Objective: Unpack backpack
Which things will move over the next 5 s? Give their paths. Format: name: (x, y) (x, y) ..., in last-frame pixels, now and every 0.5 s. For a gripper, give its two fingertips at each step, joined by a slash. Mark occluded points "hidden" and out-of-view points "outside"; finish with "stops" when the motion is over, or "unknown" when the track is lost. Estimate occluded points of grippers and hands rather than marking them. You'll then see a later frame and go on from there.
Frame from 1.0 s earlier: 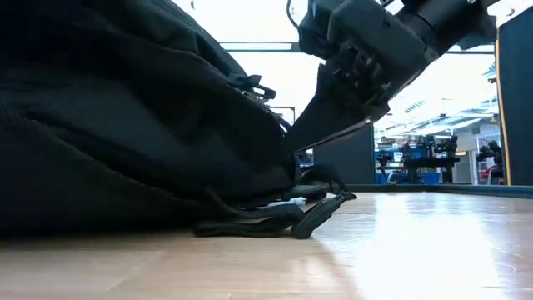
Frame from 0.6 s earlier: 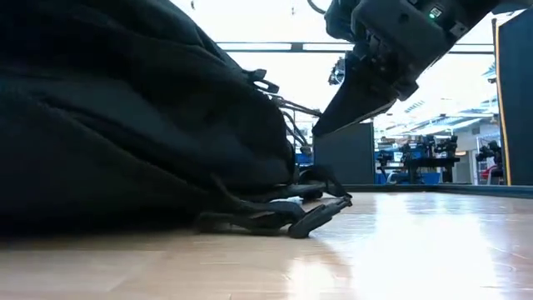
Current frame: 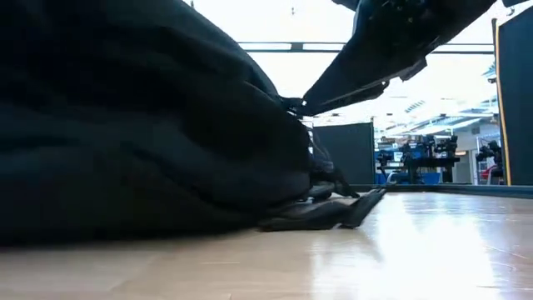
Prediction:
black backpack: (125, 125) (203, 142) (237, 147) stops
left gripper: outside (247, 118)/(253, 112) (237, 84)/(274, 78) outside (179, 13)/(177, 14) (162, 16)/(161, 18) (147, 39)/(146, 41) (146, 65)/(145, 67) (149, 74)/(149, 76) stops
right gripper: (300, 108)/(306, 114) (297, 69)/(300, 82) (297, 26)/(299, 43) outside (405, 0)/(406, 0) (399, 44)/(400, 46) (402, 74)/(403, 76) (406, 88)/(407, 90) (406, 94)/(407, 97) stops

